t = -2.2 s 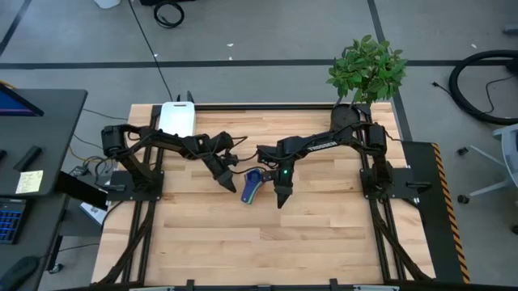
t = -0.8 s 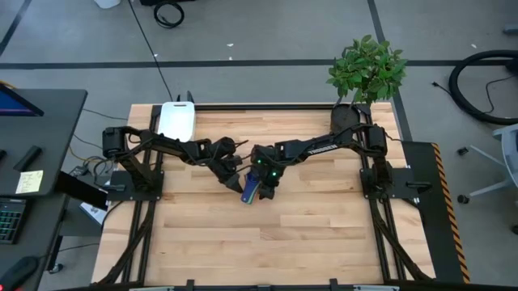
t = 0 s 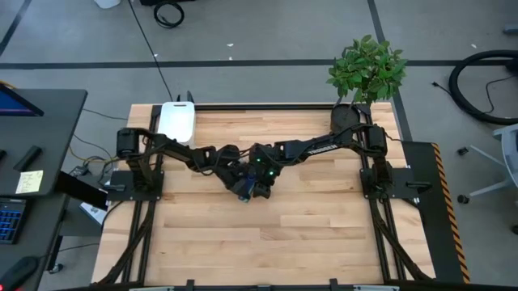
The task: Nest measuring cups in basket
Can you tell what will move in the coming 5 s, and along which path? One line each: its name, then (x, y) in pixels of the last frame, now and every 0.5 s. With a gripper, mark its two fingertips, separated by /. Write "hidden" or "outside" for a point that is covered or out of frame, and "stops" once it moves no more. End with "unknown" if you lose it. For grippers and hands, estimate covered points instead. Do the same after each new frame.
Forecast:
blue nested measuring cups: (251, 184) (250, 183) (250, 182) (250, 181) (253, 172) (248, 152) (240, 129) (213, 109) (187, 105) (174, 107) (173, 109)
robot's left gripper: (248, 197)/(251, 199) (250, 199)/(252, 201) (250, 198)/(252, 200) (249, 200)/(250, 200) (251, 193)/(251, 193) (254, 184)/(254, 184) (252, 151)/(252, 151) (226, 128)/(227, 128) (202, 125)/(203, 125) (189, 125)/(191, 124) (191, 130)/(192, 130)
robot's right gripper: (253, 198)/(254, 195) (249, 196)/(250, 192) (250, 196)/(250, 192) (251, 198)/(251, 195) (258, 194)/(257, 191) (261, 186)/(260, 183) (265, 177)/(265, 173) (267, 172)/(267, 168) (266, 170)/(265, 166) (265, 169)/(264, 165) (264, 164)/(264, 160)

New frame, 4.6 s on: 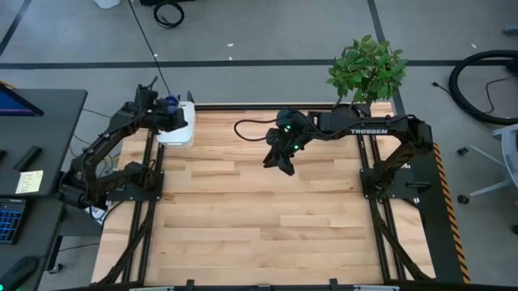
blue nested measuring cups: (172, 107) (174, 109) (176, 111) (178, 112) (179, 113) stops
robot's left gripper: (188, 124)/(189, 124) (192, 130)/(194, 130) (194, 129)/(195, 129) (194, 126)/(195, 125) (197, 129)/(198, 127) (199, 132)/(200, 131) stops

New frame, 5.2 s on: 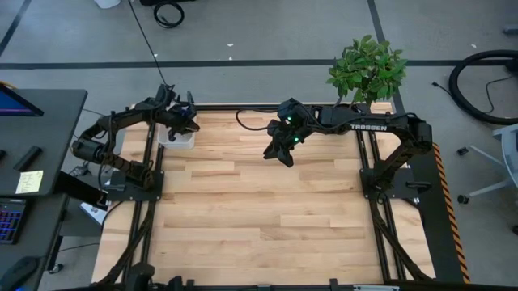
blue nested measuring cups: (182, 114) (191, 109) (191, 111) (190, 112) (192, 113) (196, 114) stops
white plastic basket: (177, 125) (182, 124) (183, 124) (183, 124) (186, 124) (190, 124) (194, 123) (194, 123) (194, 123) (192, 124) (190, 124)
robot's left gripper: (200, 130)/(201, 129) (208, 119)/(209, 118) (208, 116)/(209, 114) (204, 116)/(205, 115) (211, 117)/(212, 116) (214, 117)/(215, 116) (216, 119)/(217, 118) (215, 123)/(216, 122) (216, 125)/(219, 122) stops
robot's right gripper: (264, 159)/(264, 156) (264, 159)/(264, 155) (265, 159)/(264, 155) (265, 160)/(264, 156) (265, 160)/(264, 156) (265, 159)/(265, 156) (265, 159)/(265, 156) (265, 159)/(265, 156) (265, 160)/(265, 156) (264, 158)/(264, 154) (248, 150)/(249, 148)

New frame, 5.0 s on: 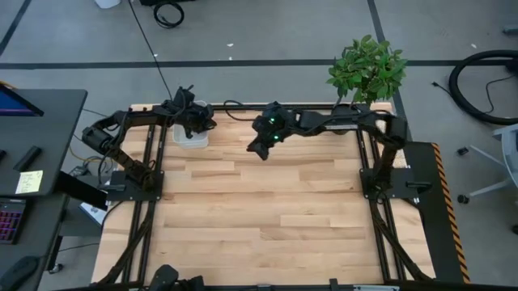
robot's left gripper: (215, 127)/(218, 125) (214, 129)/(217, 127) (214, 129)/(217, 127) (214, 127)/(217, 125) (212, 131)/(214, 128) (206, 131)/(209, 128) (194, 131)/(198, 129) (188, 130)/(192, 128) (182, 127)/(187, 125) stops
robot's right gripper: (248, 150)/(249, 148) (226, 132)/(228, 130) (220, 120)/(223, 118) (221, 117)/(223, 115) (219, 117)/(221, 116) stops

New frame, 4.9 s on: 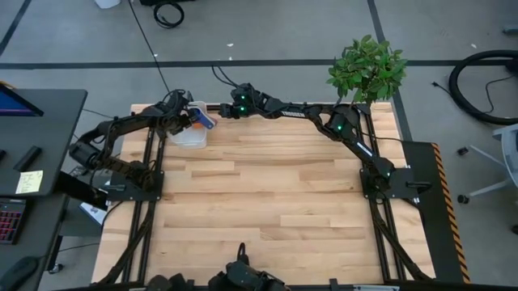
robot's left gripper: (183, 128)/(187, 125) (185, 127)/(189, 124) (186, 123)/(189, 120) (186, 123)/(190, 120) (195, 116)/(199, 113) (194, 115)/(198, 113) (194, 116)/(198, 114) (194, 116)/(198, 114) (194, 116)/(198, 114) (194, 116)/(198, 115) (194, 122)/(198, 121)
robot's right gripper: (218, 114)/(220, 114) (218, 116)/(220, 116) (217, 117)/(219, 118) (217, 118)/(219, 118) (217, 119)/(220, 119) (215, 124)/(217, 125) (217, 115)/(219, 115) (223, 127)/(225, 127) (218, 126)/(219, 127) (211, 127)/(212, 128) (215, 120)/(215, 120)

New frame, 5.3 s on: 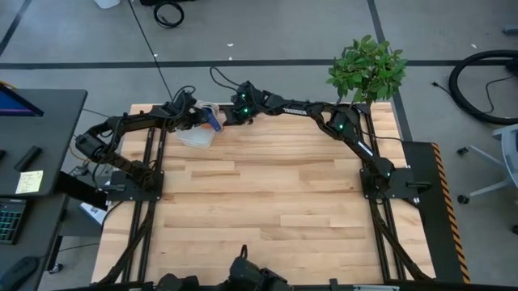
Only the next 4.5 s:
blue nested measuring cups: (209, 117) (208, 117) (208, 118) (207, 120) (207, 121) (207, 121) (207, 120) (205, 119) (199, 116) (194, 114)
white plastic basket: (197, 124) (197, 124) (196, 125) (195, 125) (195, 125) (195, 125) (195, 125) (194, 124) (190, 124) (186, 123)
robot's left gripper: (195, 123)/(199, 122) (195, 123)/(199, 122) (195, 121)/(199, 120) (193, 122)/(197, 121) (183, 115)/(187, 113) (182, 143)/(187, 142) (219, 139)/(223, 139) (233, 144)/(237, 144) (226, 133)/(230, 132) (218, 124)/(222, 124)
robot's right gripper: (222, 125)/(222, 125) (223, 128)/(223, 128) (218, 131)/(218, 131) (218, 131)/(218, 131) (218, 116)/(218, 116) (241, 116)/(242, 116) (241, 120)/(241, 120) stops

